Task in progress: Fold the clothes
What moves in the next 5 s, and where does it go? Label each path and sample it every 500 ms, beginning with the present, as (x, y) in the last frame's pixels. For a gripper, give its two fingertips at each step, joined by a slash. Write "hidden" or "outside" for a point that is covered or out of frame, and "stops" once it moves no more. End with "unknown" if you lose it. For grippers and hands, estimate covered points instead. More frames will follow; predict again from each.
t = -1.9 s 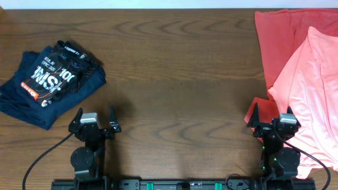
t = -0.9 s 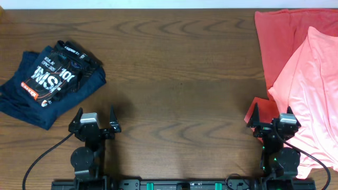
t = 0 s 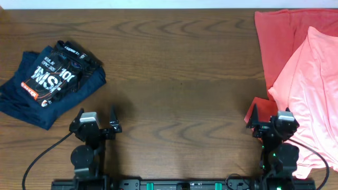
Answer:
pink t-shirt: (314, 98) (314, 98) (314, 98) (314, 98) (314, 98) (305, 94) (268, 87) (250, 85) stops
red printed t-shirt: (298, 77) (298, 77) (298, 77) (298, 77) (298, 77) (296, 76) (288, 75) (284, 75) stops
robot's left gripper: (85, 109)/(112, 107) (88, 104)/(115, 101) (91, 100)/(117, 96) (92, 101)/(117, 96) (92, 101)/(117, 96) (92, 101)/(117, 96) (92, 100)/(117, 95) (103, 96)/(127, 93) (154, 82)/(175, 87) (170, 73)/(188, 76) (187, 71)/(189, 71)
robot's right gripper: (255, 105)/(285, 108) (258, 95)/(288, 98) (262, 85)/(286, 90) (269, 87)/(282, 92) (276, 89)/(276, 89) (268, 68)/(268, 68) (203, 55)/(203, 55) (202, 65)/(226, 63) (259, 90)/(286, 98) (263, 94)/(289, 104) (263, 94)/(289, 104)

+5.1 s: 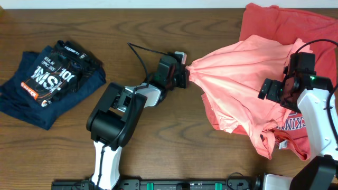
pink t-shirt: (247, 84) (208, 69) (202, 67) (199, 65) (199, 65) (197, 67) (191, 69) (184, 71) (179, 79) (176, 84) (175, 83)
red printed t-shirt: (283, 77) (267, 73) (263, 73) (262, 73) (261, 73) (261, 73) (260, 73) (263, 75) (278, 88) (285, 95) (291, 94)
robot's left gripper: (189, 72)/(189, 72) (145, 25)/(146, 25) (136, 85)/(153, 80) (153, 106)/(172, 104) (160, 100)/(175, 98) (159, 102)/(160, 102) (127, 87)/(127, 87) (106, 87)/(106, 87) (89, 89)/(90, 89) (95, 88)/(96, 87) (96, 88)/(96, 87)
robot's right gripper: (263, 94)/(289, 104) (263, 93)/(289, 103) (263, 91)/(289, 101) (263, 91)/(289, 101) (263, 93)/(289, 103) (265, 95)/(285, 102) (245, 97)/(249, 98) (254, 97)/(257, 99) (319, 113)/(323, 119) (253, 99)/(256, 100) (229, 107)/(232, 107)

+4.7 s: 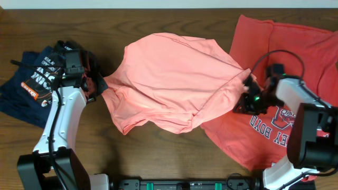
red printed t-shirt: (285, 95) (296, 94) (306, 93) (306, 95) (306, 98) (306, 100) (306, 102) (308, 104) (312, 109) (315, 112) (314, 112)
robot's left gripper: (96, 88)/(96, 88) (95, 83)/(95, 83) (92, 67)/(92, 67) (93, 94)/(108, 86) (114, 113)/(129, 105) (116, 113)/(130, 106) (120, 109)/(128, 105) (122, 108)/(125, 106) stops
robot's right gripper: (232, 112)/(236, 112) (245, 98)/(251, 99) (313, 113)/(320, 121) (265, 83)/(276, 89) (243, 76)/(259, 80) (241, 73)/(258, 76) (253, 64)/(254, 64) (252, 65)/(252, 65) (309, 82)/(311, 84) (270, 77)/(279, 83) (235, 74)/(249, 79)

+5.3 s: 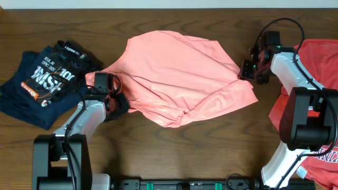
pink t-shirt: (174, 80) (174, 80) (180, 76) (182, 76) (189, 84) (199, 88) (188, 90) (193, 86) (208, 91) (215, 70) (212, 15)
robot's left gripper: (122, 108)/(125, 106) (122, 108)/(125, 106) (122, 88)/(122, 87) (116, 90)/(116, 89) (122, 102)/(123, 102) (133, 117)/(133, 117) (114, 124)/(115, 124) (115, 89)/(115, 89) (101, 80)/(102, 80) (113, 29)/(114, 29) outside
robot's right gripper: (238, 77)/(247, 79) (245, 84)/(245, 84) (265, 88)/(265, 88) (277, 102)/(277, 102) (286, 102)/(286, 102) (297, 110)/(297, 110) (279, 107)/(279, 107) (289, 73)/(289, 73) outside (324, 14)/(324, 14) outside

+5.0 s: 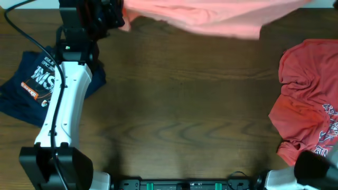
pink t-shirt: (212, 12) (217, 66) (213, 84) (213, 81) (210, 81) (208, 81) (207, 82) (203, 87) (201, 89) stops
robot's left gripper: (121, 2)/(122, 2) (140, 80)/(140, 80) (138, 118)/(138, 118) (135, 102)/(135, 102) (135, 104)/(135, 104) (127, 104)/(132, 103) (123, 102)/(128, 101) (125, 118)/(126, 118) (112, 90)/(126, 87) (127, 61)/(140, 59) (146, 64)/(148, 64)
robot's right gripper: outside (315, 85)/(315, 85) (306, 99)/(306, 99) (292, 75)/(292, 75) (272, 67)/(275, 69) (268, 82)/(271, 83) (263, 99)/(264, 99) (262, 111)/(262, 111) (260, 99)/(267, 102) (259, 76)/(272, 81) (255, 74)/(270, 78)

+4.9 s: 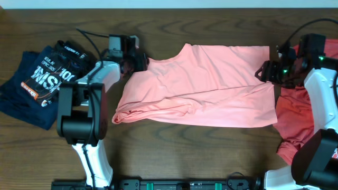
pink t-shirt: (201, 89) (199, 89) (199, 89) (198, 95) (198, 101) (198, 105) (198, 107) stops
robot's left gripper: (140, 63)/(149, 62) (143, 65)/(143, 65) (144, 61)/(144, 61) (143, 65)/(144, 65) (140, 85)/(141, 85) (133, 98)/(134, 98) (130, 115)/(133, 113) (127, 116)/(132, 113) (139, 97)/(146, 95) (144, 97)/(153, 97) (141, 100)/(141, 100)
robot's right gripper: (255, 74)/(270, 79) (259, 60)/(276, 63) (254, 42)/(272, 45) (255, 46)/(255, 46) (268, 57)/(268, 57) (282, 88)/(282, 88) (278, 94)/(280, 95) (271, 91)/(285, 94) (267, 90)/(282, 93) stops

